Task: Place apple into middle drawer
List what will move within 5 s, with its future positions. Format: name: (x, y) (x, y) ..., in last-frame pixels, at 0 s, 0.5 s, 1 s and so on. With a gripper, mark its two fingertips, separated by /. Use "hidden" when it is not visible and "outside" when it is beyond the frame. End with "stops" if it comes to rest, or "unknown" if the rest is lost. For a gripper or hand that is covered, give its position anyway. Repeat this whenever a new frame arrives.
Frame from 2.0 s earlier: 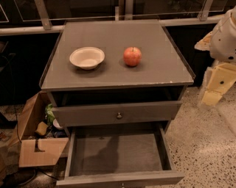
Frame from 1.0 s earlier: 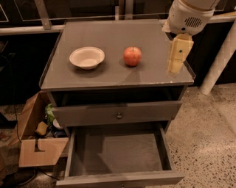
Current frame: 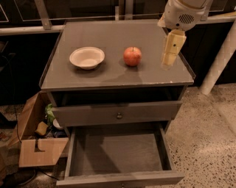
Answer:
robot gripper with yellow fingers: (166, 68)/(158, 25) (160, 64)/(152, 26) (155, 62)/(147, 25) (145, 57)/(135, 22) (138, 56)/(130, 22) (136, 58)/(128, 25) (134, 62)/(127, 31) (135, 66)/(129, 37) (134, 66)/(130, 41) (133, 64)/(129, 45) (134, 61)/(131, 44)

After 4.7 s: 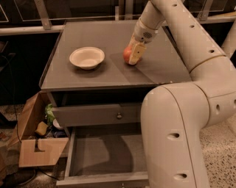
red apple: (132, 55) (135, 52) (138, 48) (141, 46) (146, 45) (151, 45) (157, 53) (161, 67) (159, 76) (157, 84) (154, 101)
robot gripper with yellow fingers: (132, 63)/(129, 46) (134, 60)/(132, 43) (137, 57)/(135, 40) (140, 56)/(138, 38) (145, 57)/(143, 38) (149, 58)/(148, 38) (155, 66)/(155, 45) (157, 81)/(158, 59) (155, 90)/(156, 68) (153, 98)/(155, 77) (149, 114)/(152, 94)

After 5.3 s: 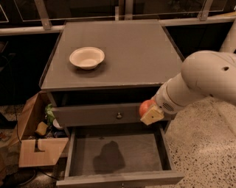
red apple: (149, 109) (148, 112) (147, 122) (146, 126) (145, 133) (143, 139) (140, 146) (137, 151) (133, 156) (132, 155) (132, 155)
robot gripper with yellow fingers: (144, 122)/(147, 102) (143, 124)/(147, 105) (141, 133)/(145, 115) (140, 136)/(144, 120) (138, 141)/(142, 126) (135, 147)/(139, 133) (133, 153)/(137, 140) (129, 157)/(133, 144) (126, 162)/(129, 149) (125, 161)/(128, 149) (124, 160)/(127, 148)

